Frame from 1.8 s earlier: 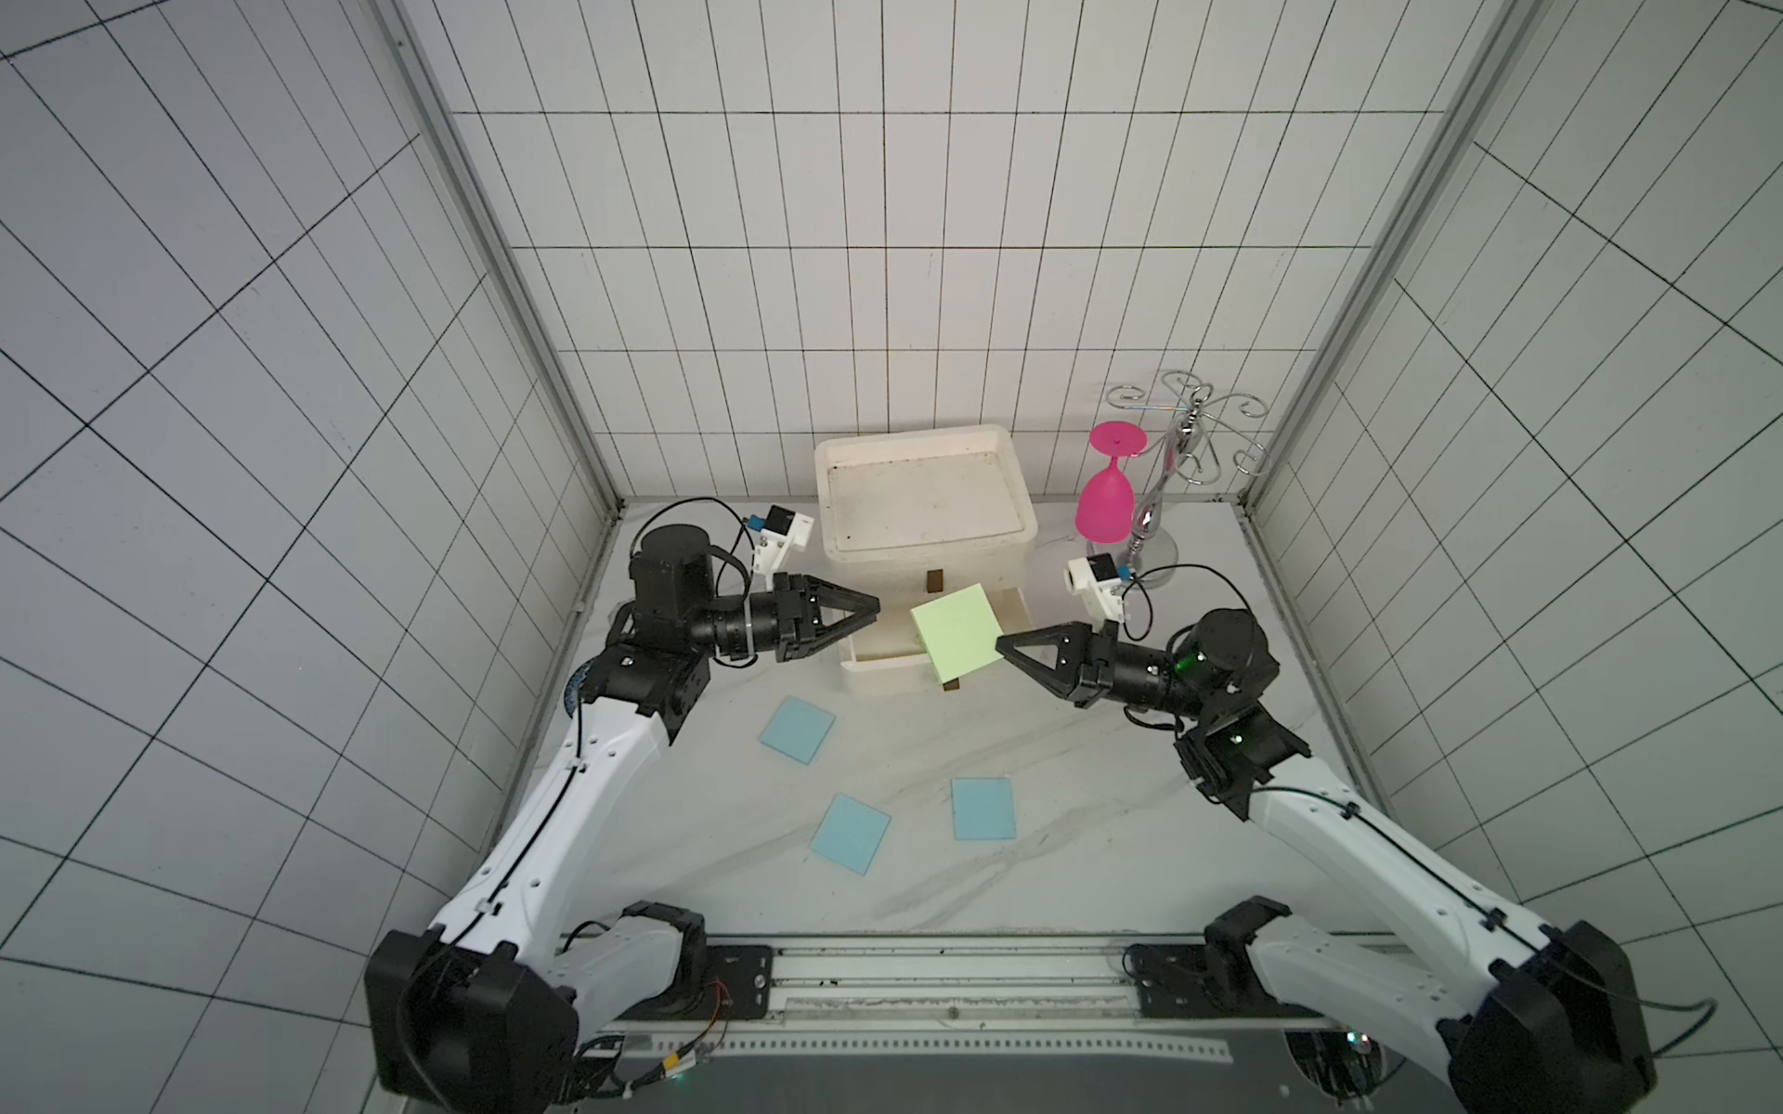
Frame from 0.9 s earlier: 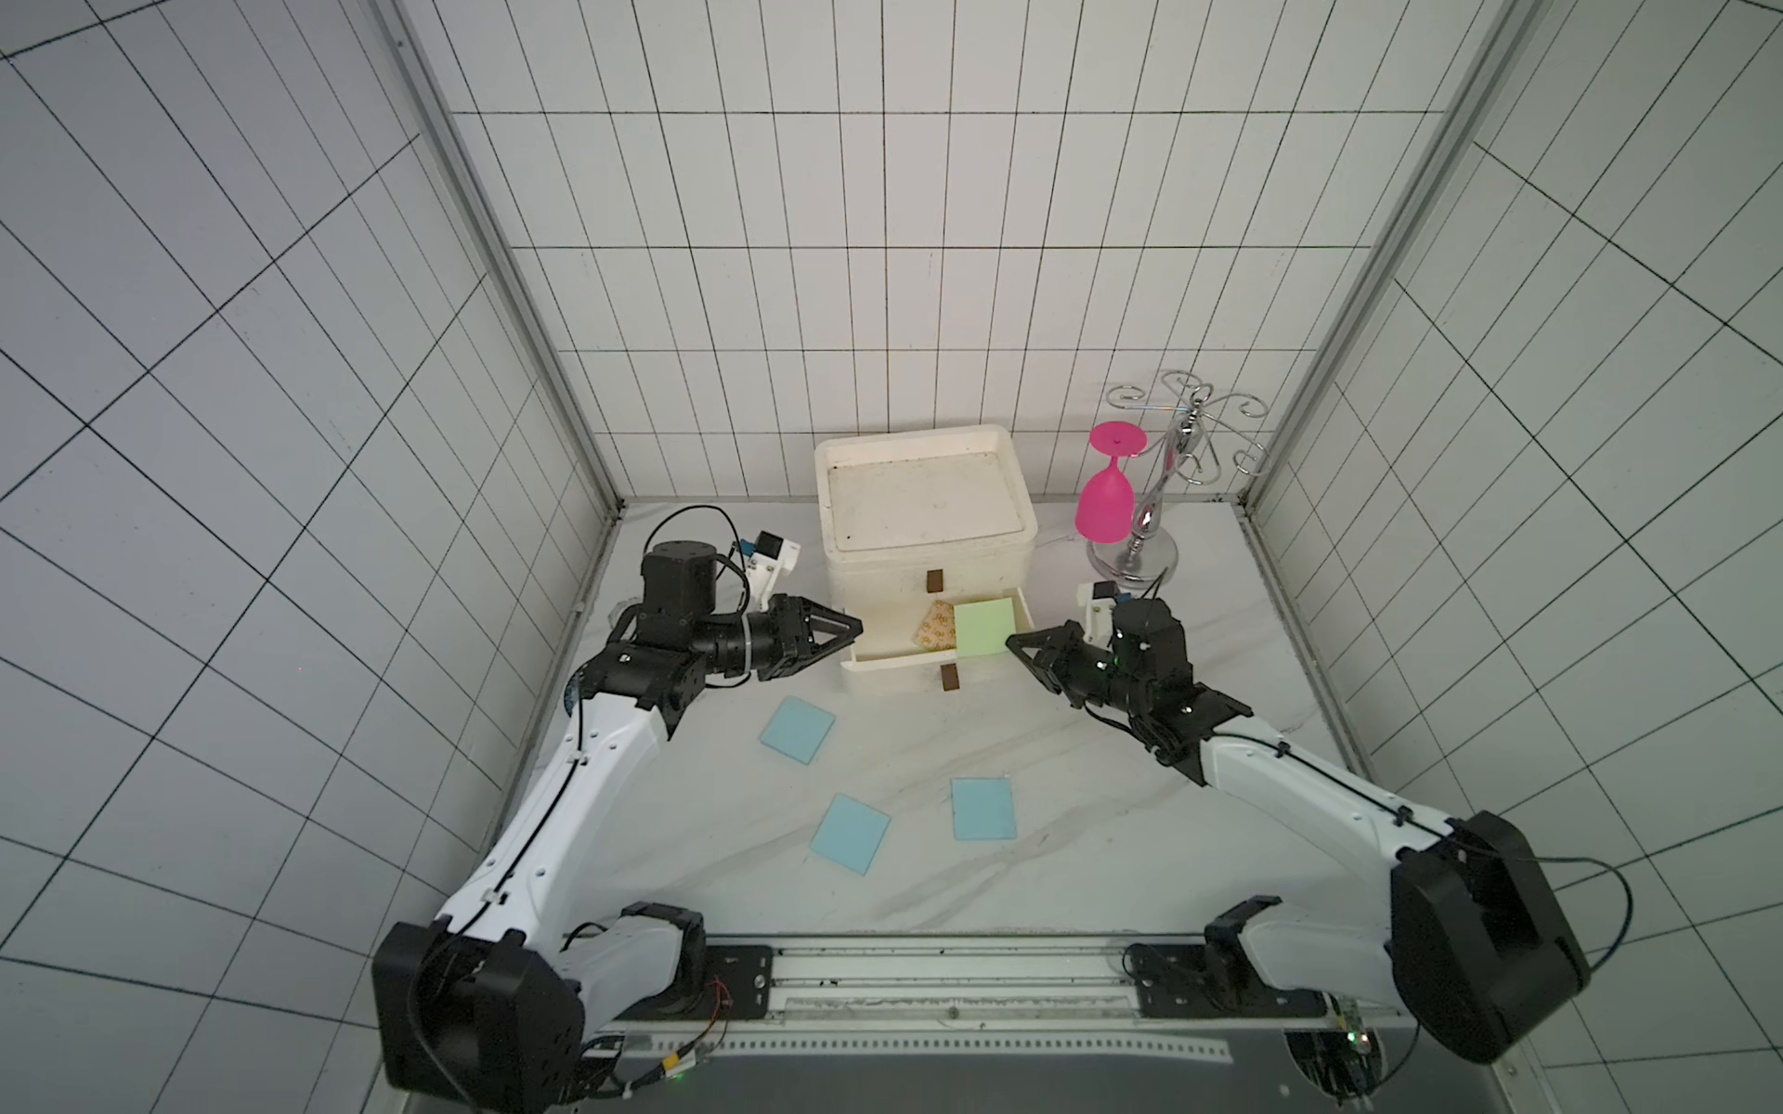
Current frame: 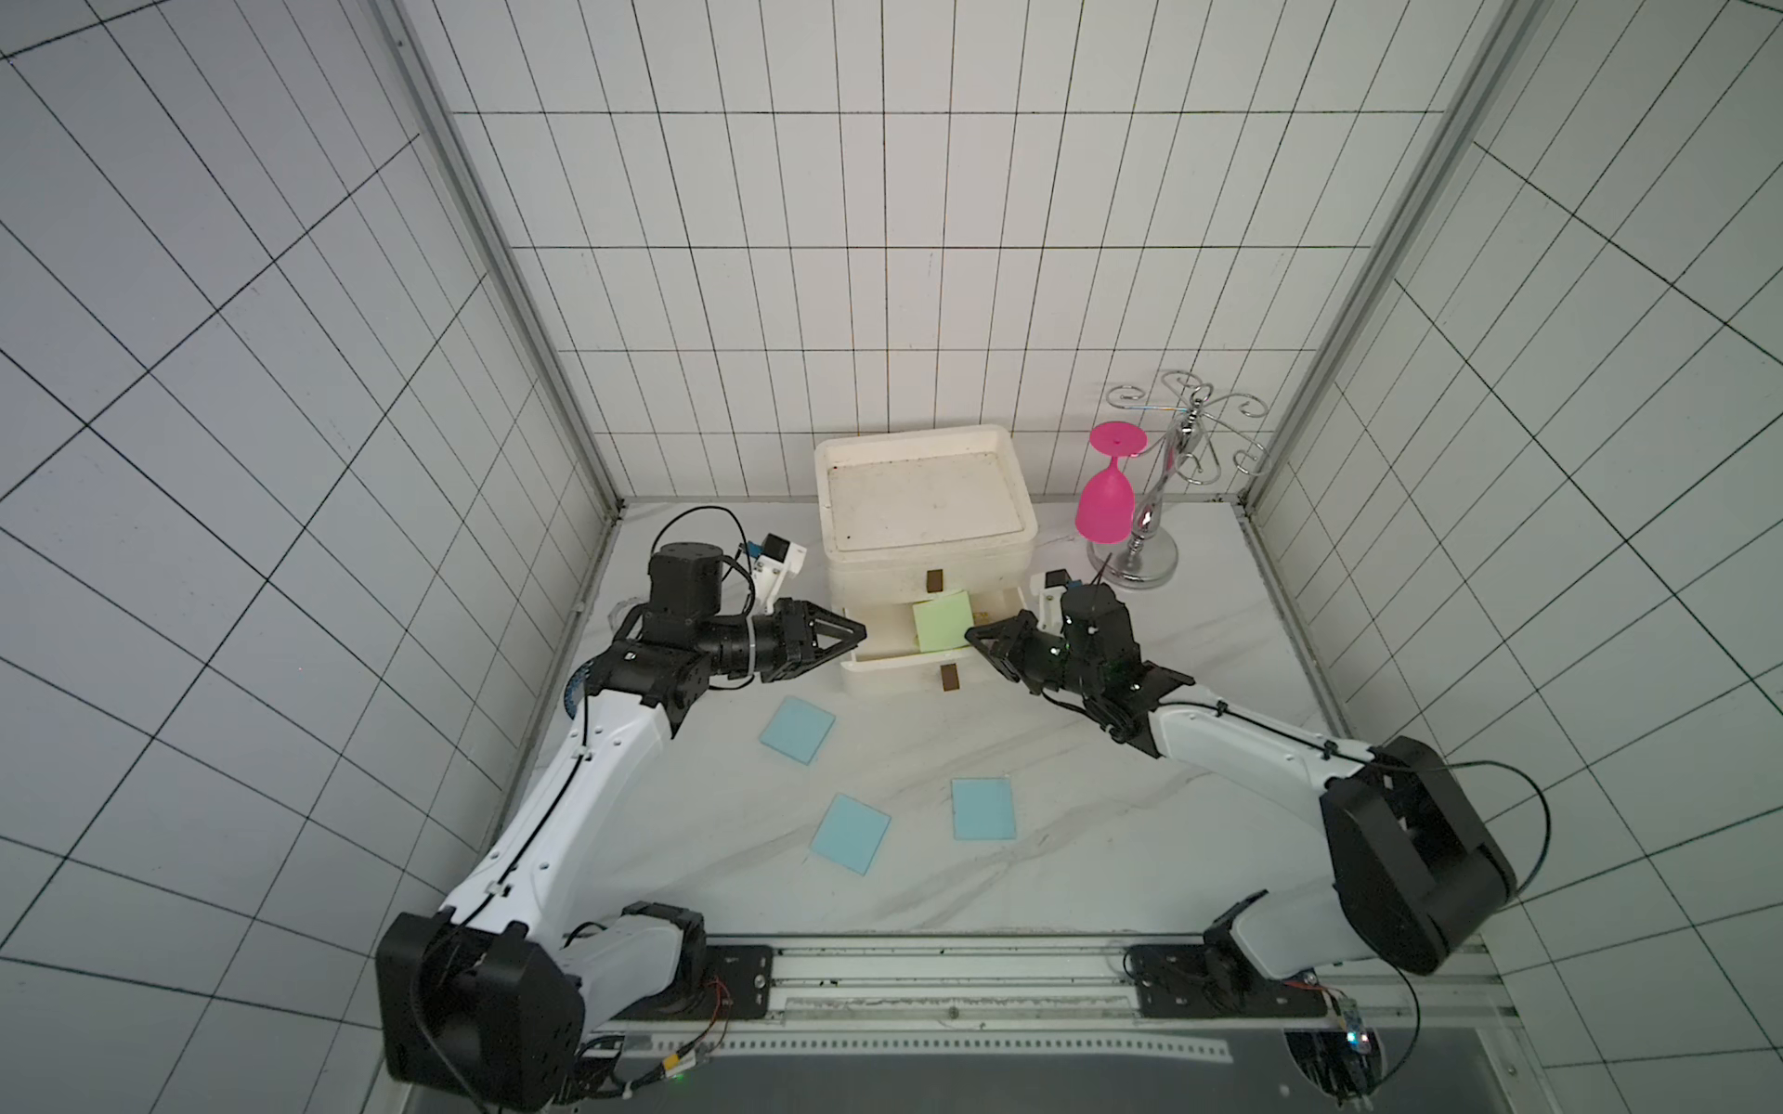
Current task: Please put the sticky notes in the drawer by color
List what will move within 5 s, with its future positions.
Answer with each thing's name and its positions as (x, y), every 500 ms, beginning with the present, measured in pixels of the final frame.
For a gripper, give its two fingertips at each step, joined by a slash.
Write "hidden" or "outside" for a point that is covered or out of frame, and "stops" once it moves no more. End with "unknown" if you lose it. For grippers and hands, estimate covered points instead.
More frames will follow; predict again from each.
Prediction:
cream middle drawer with brown tab: (936, 641) (934, 636) (933, 635) (933, 635) (933, 635) (933, 635) (933, 635) (933, 635) (933, 629) (929, 613) (927, 597)
robot's left gripper: (856, 638)/(864, 632) (856, 638)/(865, 632) (857, 639)/(865, 632) (856, 637)/(864, 630) (865, 508)/(879, 501) (889, 519)/(905, 515) stops
robot's right gripper: (969, 632)/(971, 634) (963, 627)/(965, 629) (963, 627)/(965, 630) (976, 609)/(993, 622) (1006, 645)/(1026, 649) (950, 709)/(975, 706) (933, 676)/(959, 673) (936, 672)/(952, 671) (937, 666)/(941, 665) (934, 650)/(938, 649) (928, 624)/(932, 624)

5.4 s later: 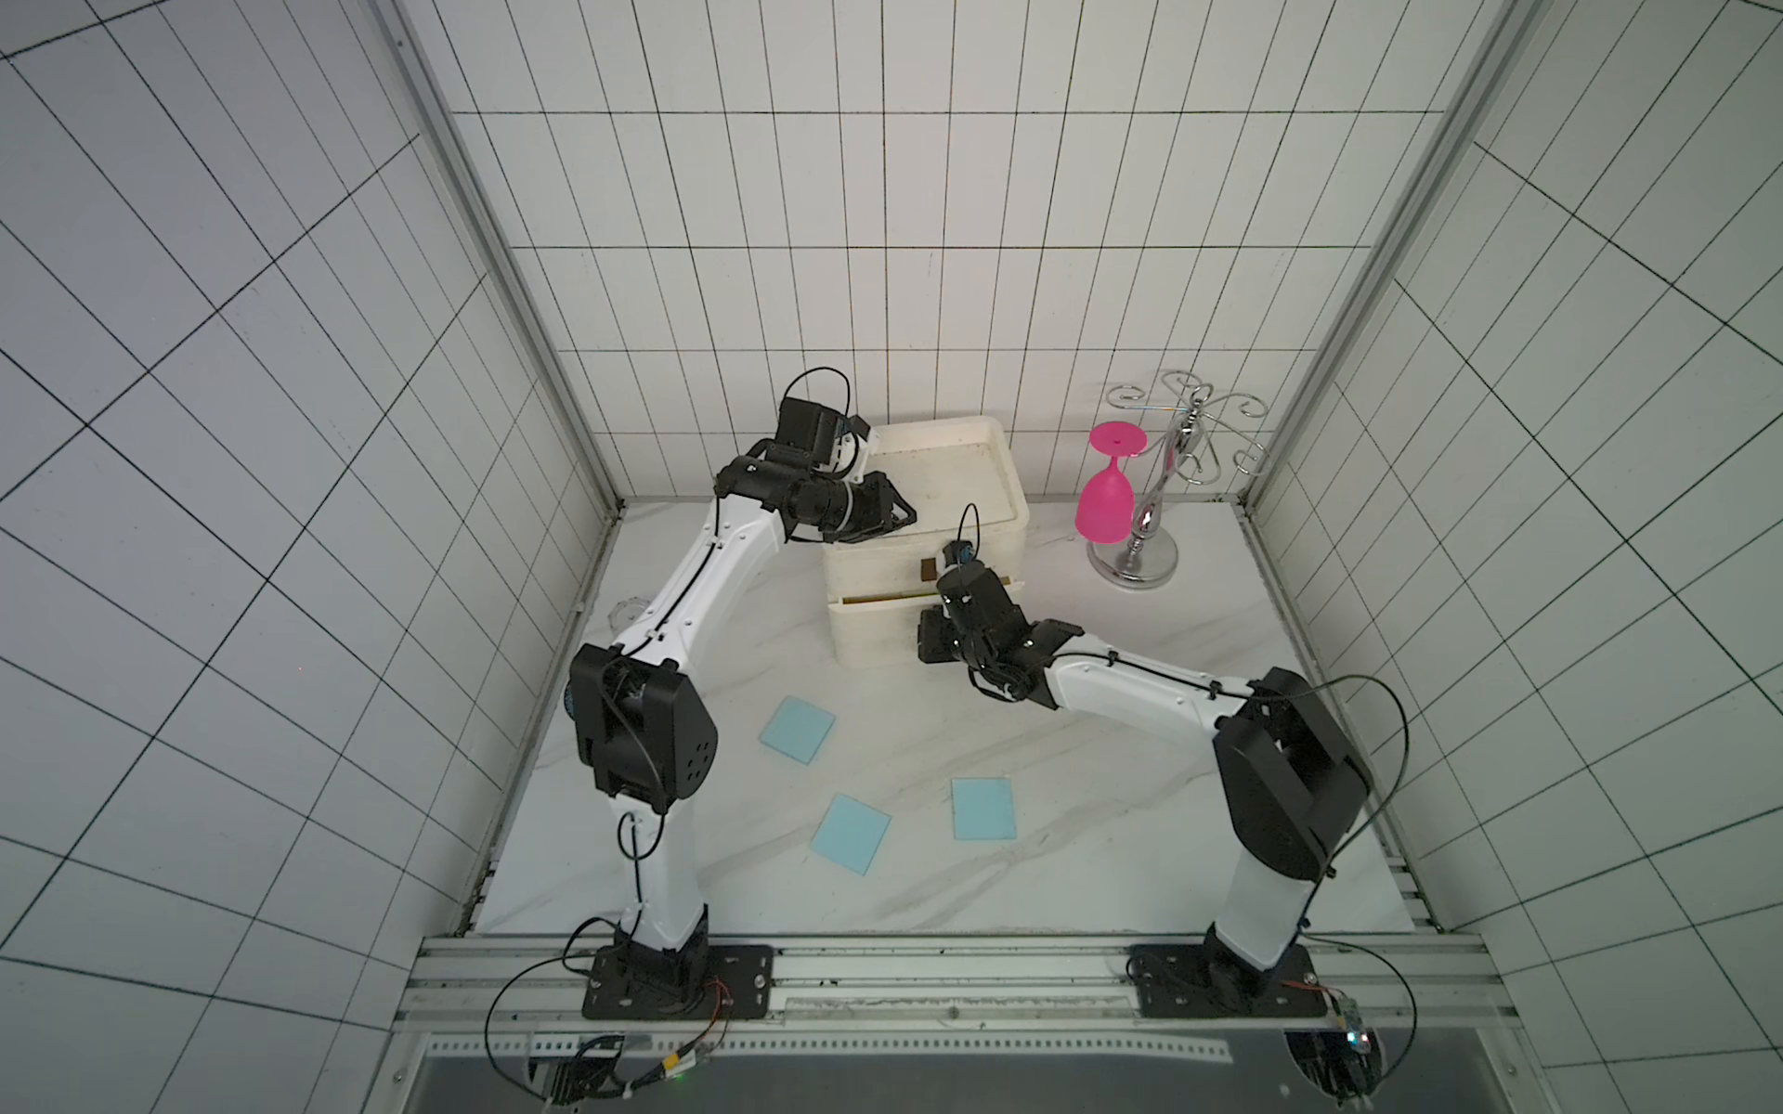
cream bottom drawer with brown tab: (922, 624) (922, 624) (925, 629) (925, 629) (925, 629) (925, 629) (926, 633) (932, 653) (936, 677) stops
robot's left gripper: (902, 524)/(917, 519) (896, 525)/(910, 519) (896, 524)/(909, 518) (884, 519)/(898, 512) (870, 494)/(885, 489) (874, 495)/(890, 490) (879, 497)/(894, 492) (880, 499)/(896, 493) (886, 502)/(902, 497) (883, 517)/(899, 511) (790, 588)/(806, 579)
robot's right gripper: (927, 618)/(930, 618) (928, 610)/(934, 610) (919, 594)/(939, 591) (932, 631)/(959, 626) (928, 666)/(956, 663) (916, 645)/(943, 644) (932, 641)/(933, 641) (942, 684)/(943, 683) (937, 734)/(951, 732) (965, 756)/(1019, 752) (951, 820)/(1018, 808)

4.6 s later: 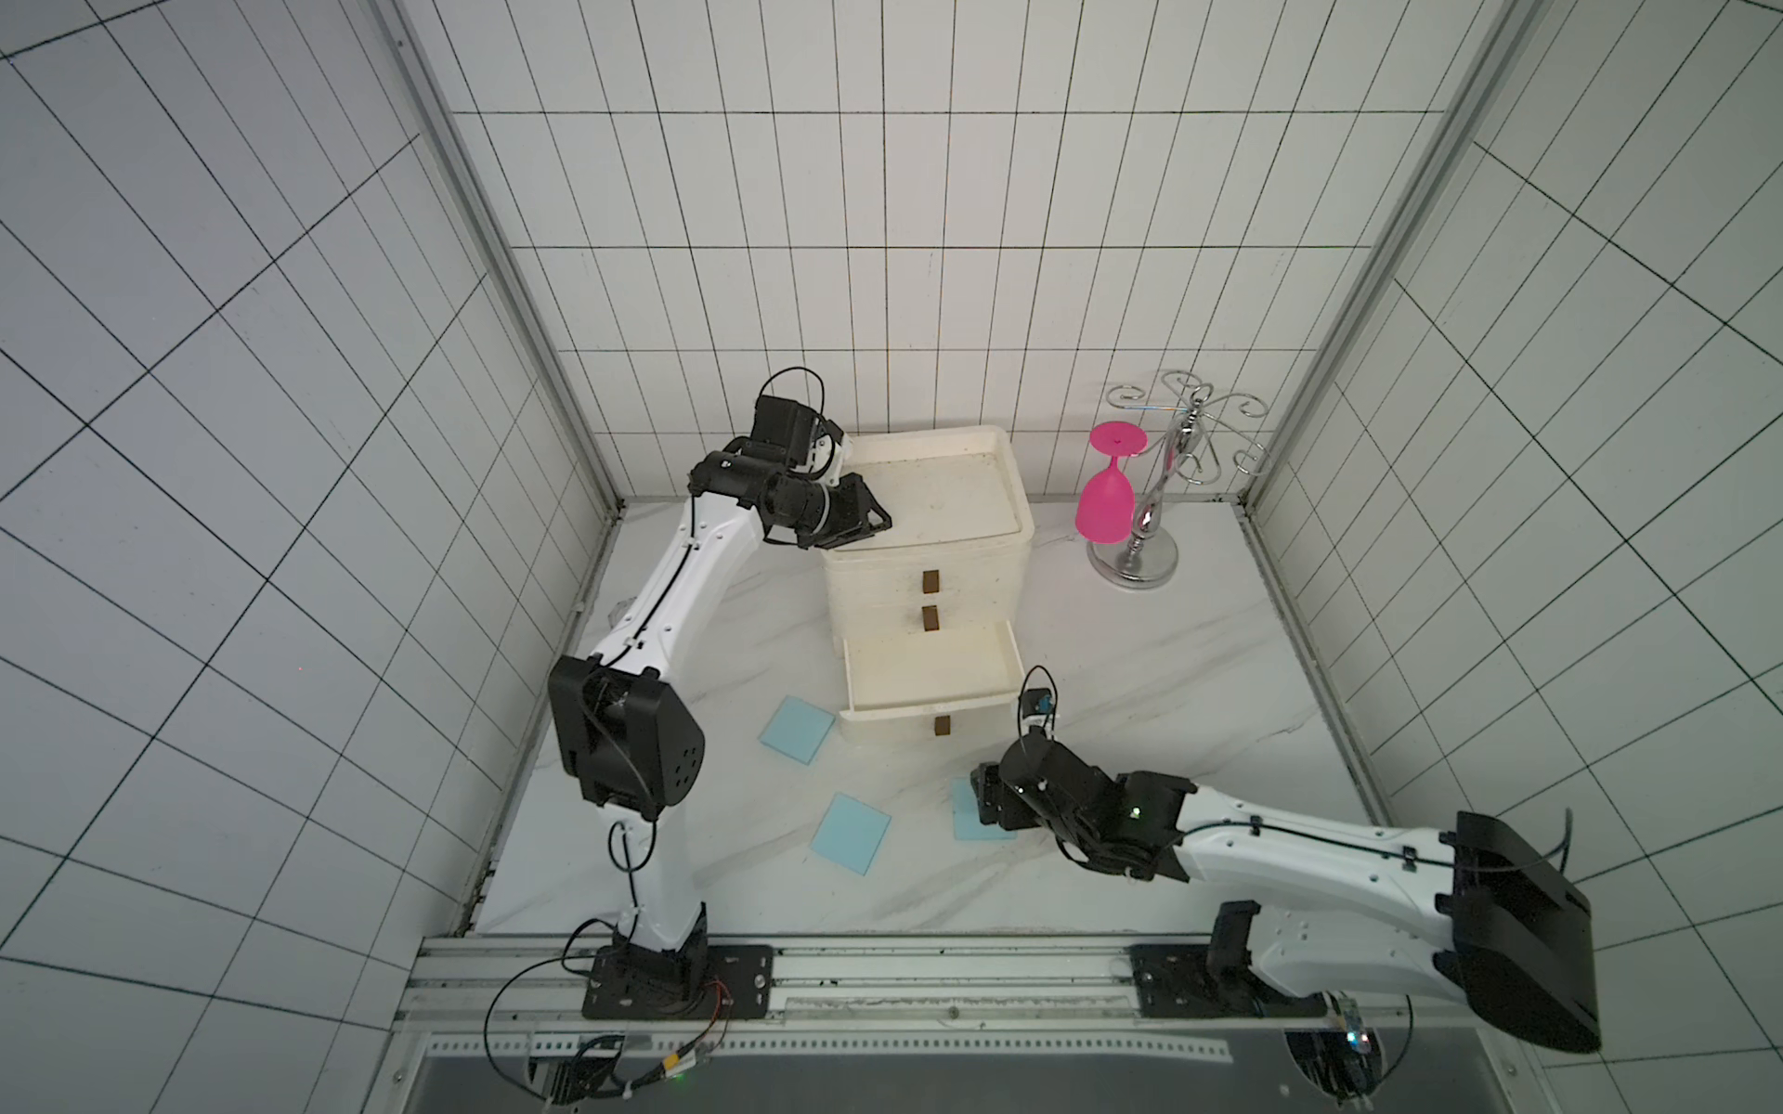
blue sticky note pad: (984, 808) hidden hidden hidden (1003, 742) (1013, 732) (1006, 730) (995, 732) (990, 728) (985, 719) (958, 696)
robot's left gripper: (874, 530)/(890, 524) (786, 602)/(803, 593) (785, 643)/(801, 633) (834, 667)/(850, 658) (917, 694)/(928, 682) (973, 700)/(983, 687) (969, 707)/(981, 693) (976, 712)/(990, 697) (985, 716)/(994, 706) (979, 701)/(980, 698) (950, 681)/(952, 678)
robot's right gripper: (973, 780)/(1030, 775) (950, 823)/(1019, 812) (956, 824)/(1016, 817) (967, 811)/(1015, 804) (1012, 743)/(1056, 734) (1003, 750)/(1044, 738) (1005, 747)/(1043, 736) (988, 746)/(1024, 735) (970, 745)/(1012, 733) (982, 738)/(1029, 725) (1012, 701)/(1031, 714)

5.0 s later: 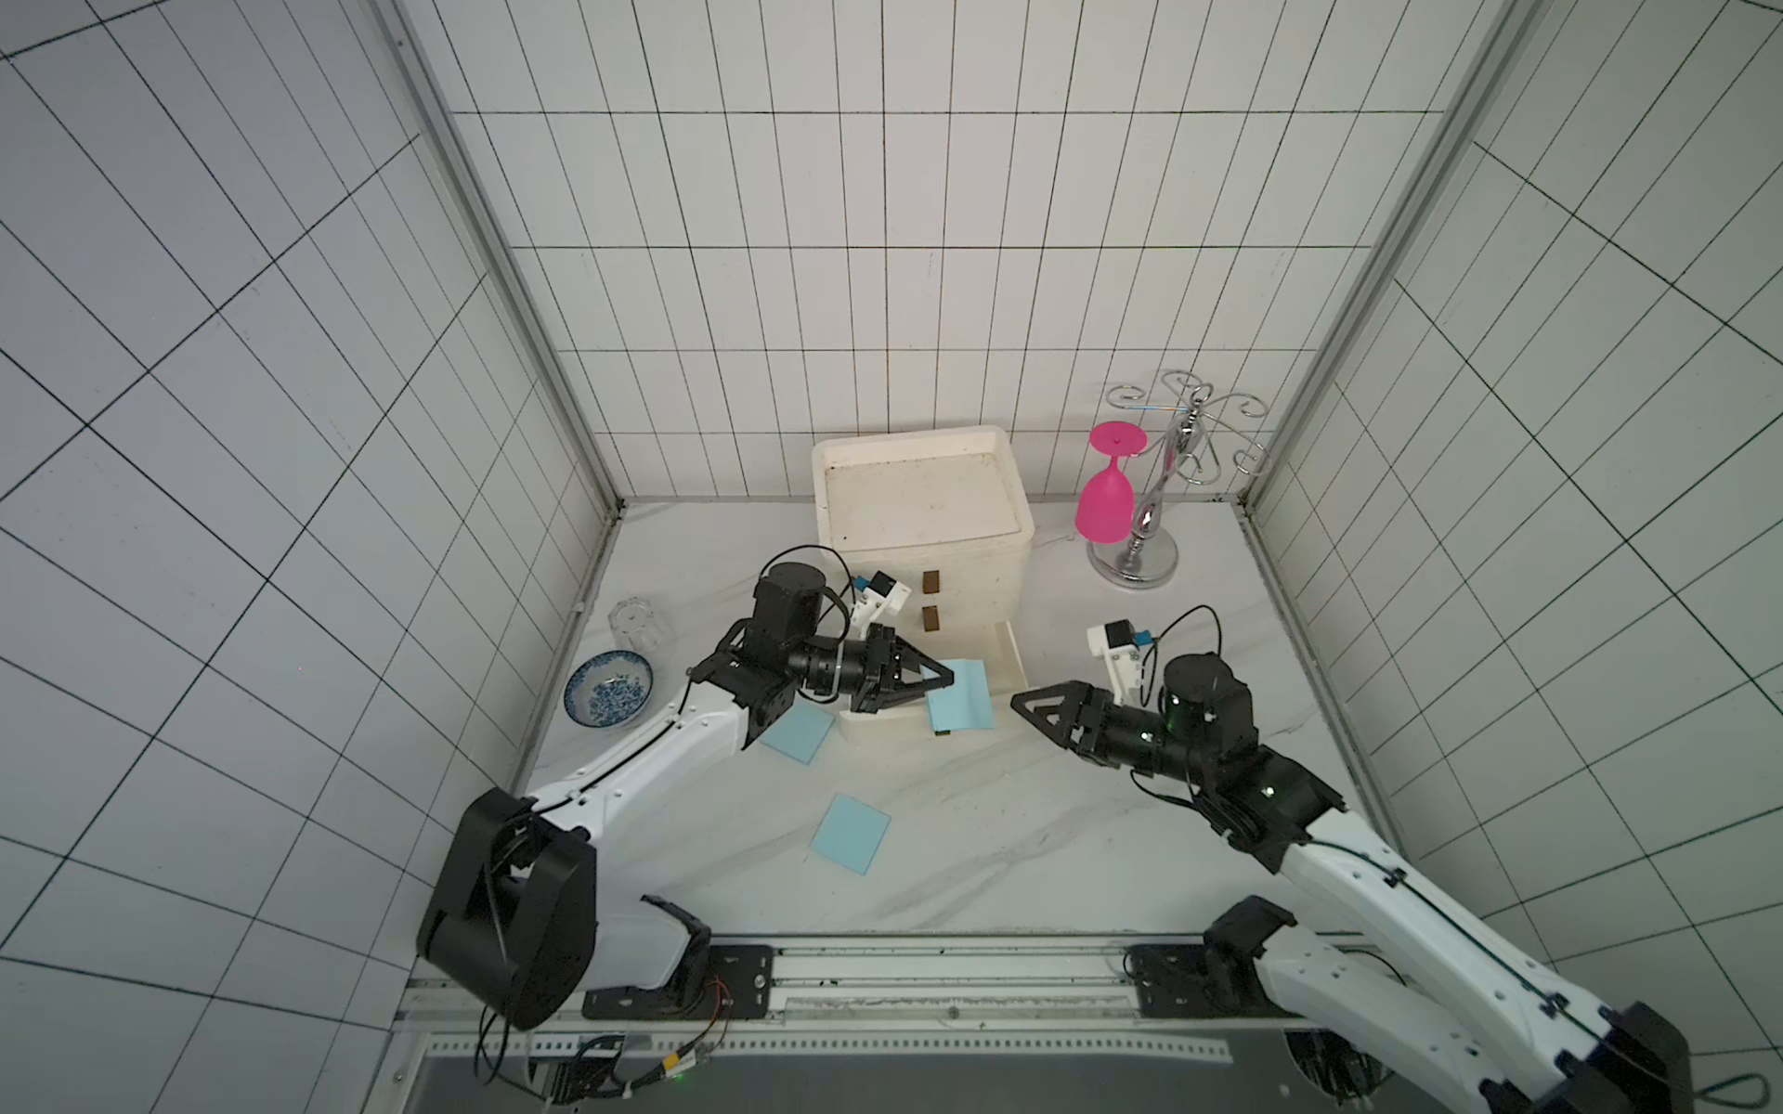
robot's left gripper: (950, 681)/(952, 678) (952, 673)/(954, 670) (925, 654)/(931, 645) (835, 681)/(849, 670) (812, 704)/(828, 694) (832, 758)/(860, 754) (786, 831)/(856, 819) (802, 839)/(872, 839) (813, 830)/(884, 840) (822, 819)/(892, 834) (821, 830)/(889, 850)
robot's right gripper: (1012, 701)/(1031, 714) (988, 673)/(987, 684) (988, 679)/(988, 681) (993, 676)/(995, 678) (962, 652)/(970, 660) (993, 640)/(1017, 652) (1036, 680)/(1063, 689) (1038, 692)/(1066, 701) stops

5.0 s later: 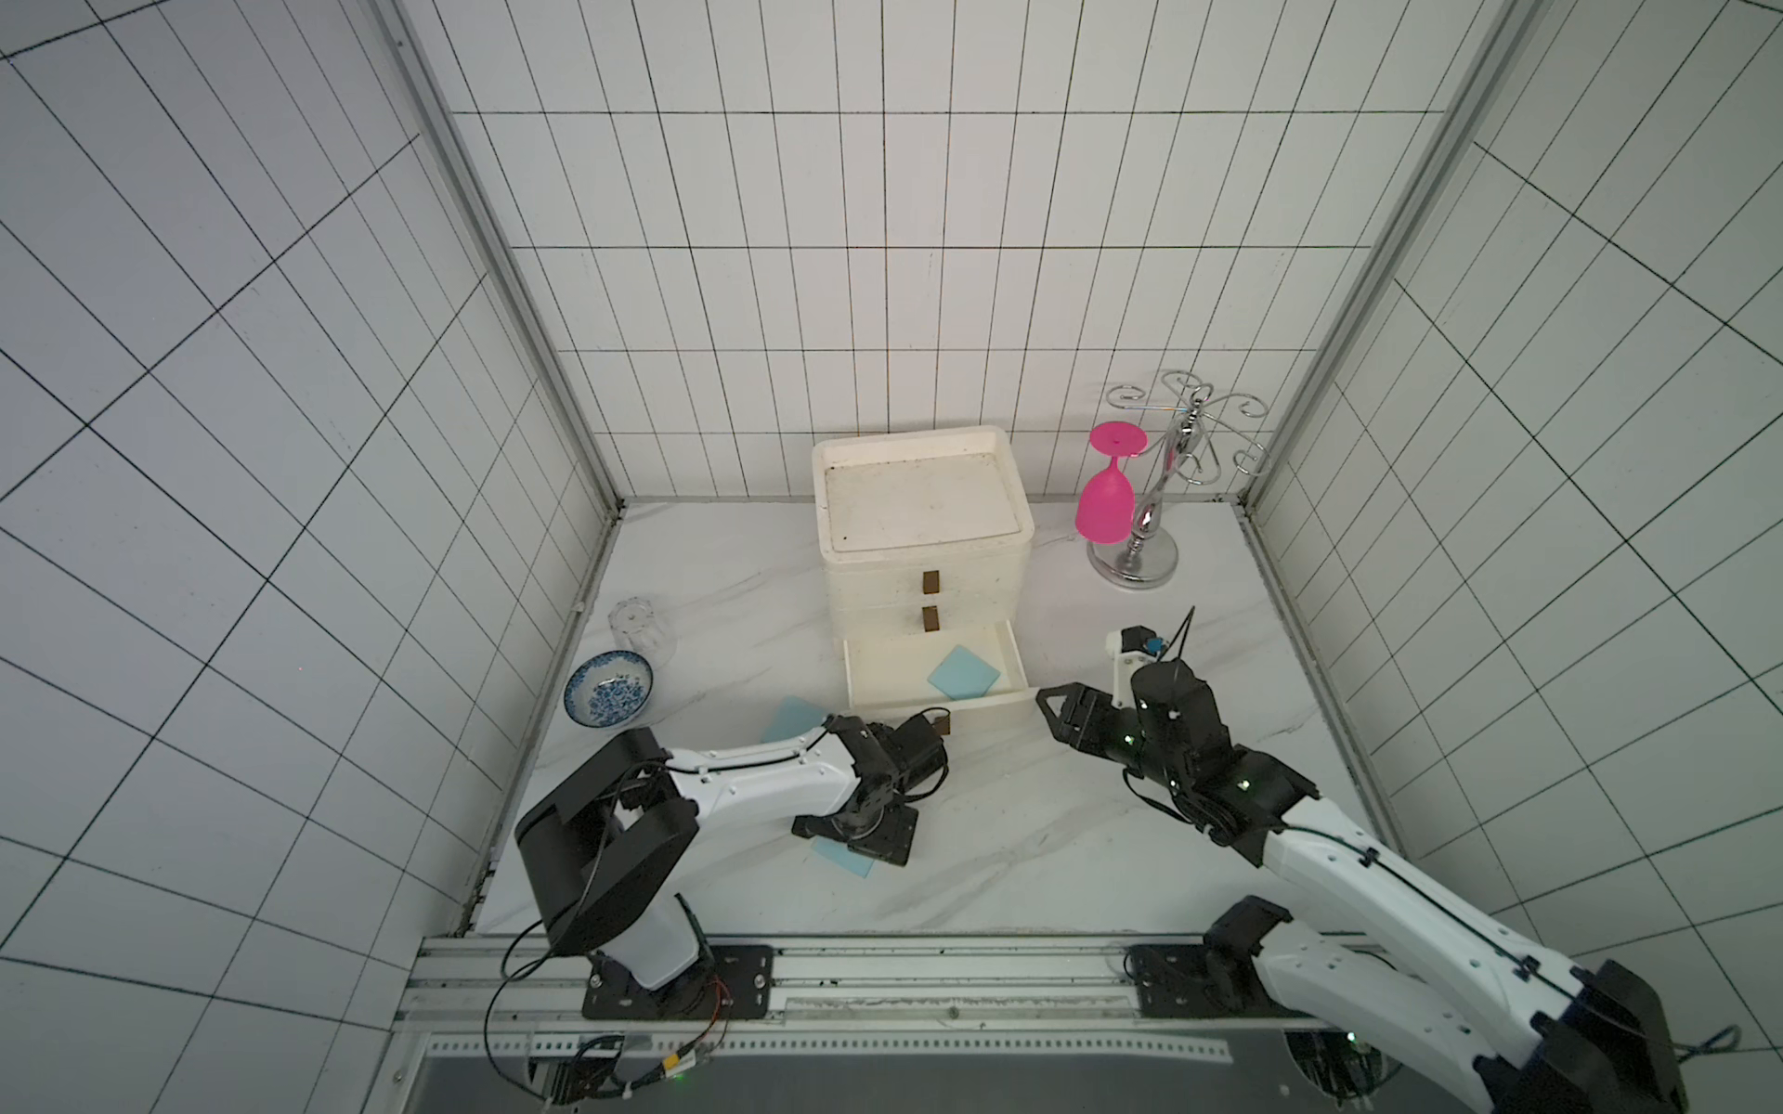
blue sticky note pad: (852, 838) (852, 838) (852, 838) (855, 835) hidden (928, 794) (931, 791) (942, 772) (967, 708) (967, 661) (948, 659)
robot's left gripper: (821, 830)/(889, 850) (821, 831)/(888, 849) (818, 836)/(888, 848) (828, 835)/(885, 847) (886, 788)/(943, 809) (908, 794)/(960, 826) (909, 791)/(961, 825) (898, 780)/(959, 820) (810, 721)/(872, 712) (783, 730)/(834, 700) (782, 731)/(831, 698)
robot's right gripper: (1037, 696)/(1070, 707) (1040, 697)/(1073, 707) (1041, 699)/(1074, 709) (1044, 703)/(1077, 713) (997, 760)/(1021, 766) (965, 751)/(976, 763) (938, 781)/(946, 789) (943, 782)/(944, 783) (984, 692)/(985, 694) (982, 653)/(985, 655) (943, 652)/(946, 654)

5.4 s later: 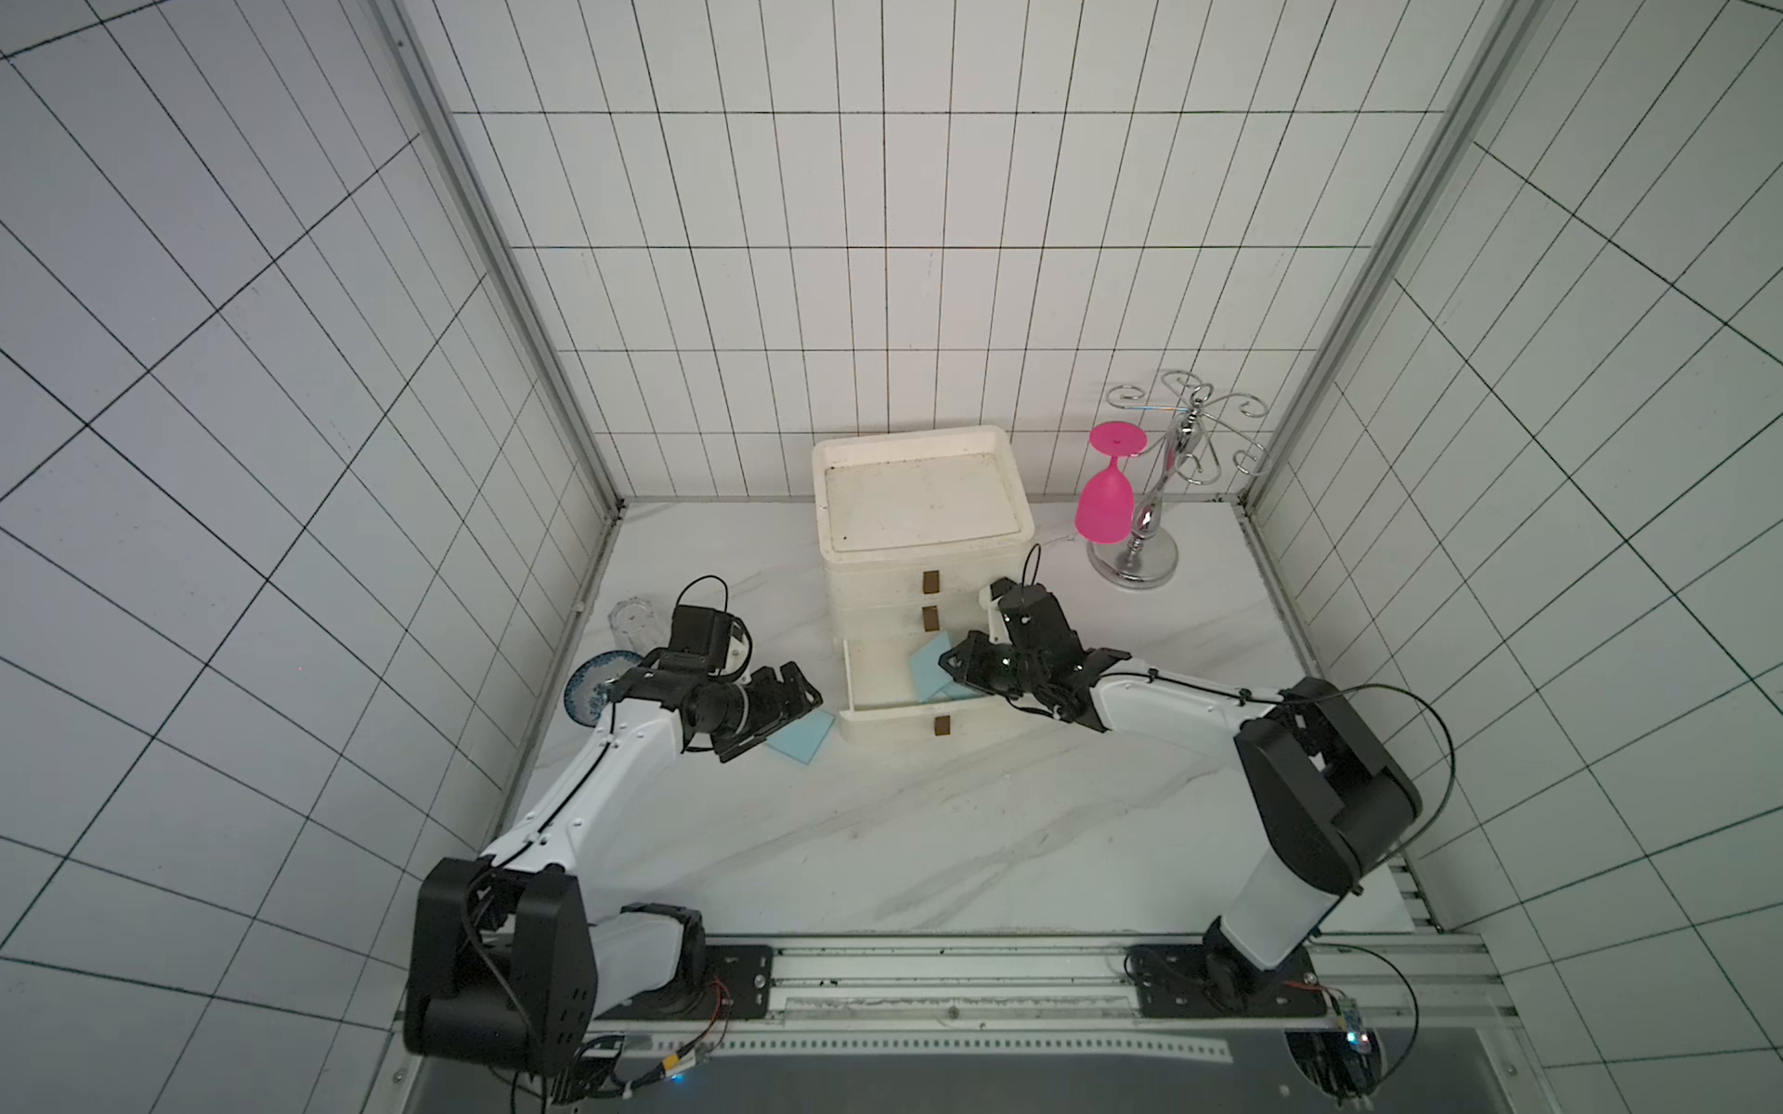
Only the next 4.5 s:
robot's left gripper: (766, 733)/(819, 700) (745, 741)/(809, 715) (757, 740)/(824, 731) (766, 728)/(831, 727) (767, 721)/(831, 724) (768, 730)/(831, 725) (766, 729)/(822, 723) (768, 732)/(822, 727) (763, 729)/(813, 724) (823, 677)/(876, 688)
robot's right gripper: (939, 661)/(944, 663) (958, 640)/(987, 647) (1003, 651)/(1035, 657) (1013, 657)/(1045, 663) (1014, 658)/(1046, 664) (1015, 658)/(1047, 664) (1018, 658)/(1049, 664) (1023, 660)/(1054, 666) (1019, 671)/(1050, 677) (986, 660)/(1011, 666)

